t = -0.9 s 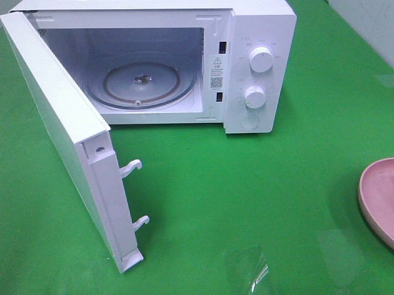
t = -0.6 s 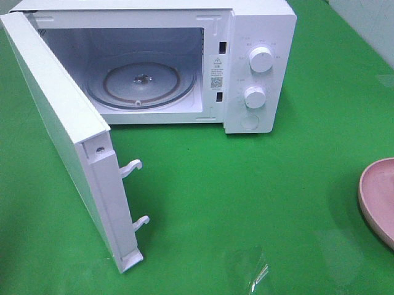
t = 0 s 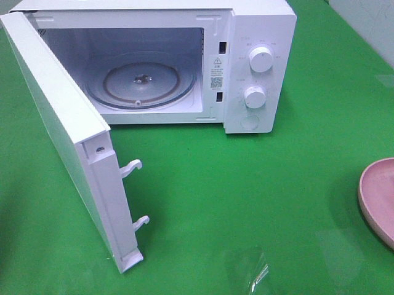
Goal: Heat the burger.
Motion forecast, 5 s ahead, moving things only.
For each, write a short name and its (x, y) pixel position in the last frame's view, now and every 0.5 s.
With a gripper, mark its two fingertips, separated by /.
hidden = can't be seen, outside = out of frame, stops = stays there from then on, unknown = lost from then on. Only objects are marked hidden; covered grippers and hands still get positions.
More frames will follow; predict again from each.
white microwave door: (70, 134) (70, 134) (70, 134) (89, 116) (109, 99) (128, 81) (128, 77) stops
black robot gripper: outside outside (28, 109)/(30, 144) (66, 93)/(74, 123) (104, 77)/(118, 102) (142, 61)/(162, 81) (169, 61)/(189, 78) (180, 58)/(201, 72) (167, 92)/(183, 99) (148, 159)/(156, 181) outside

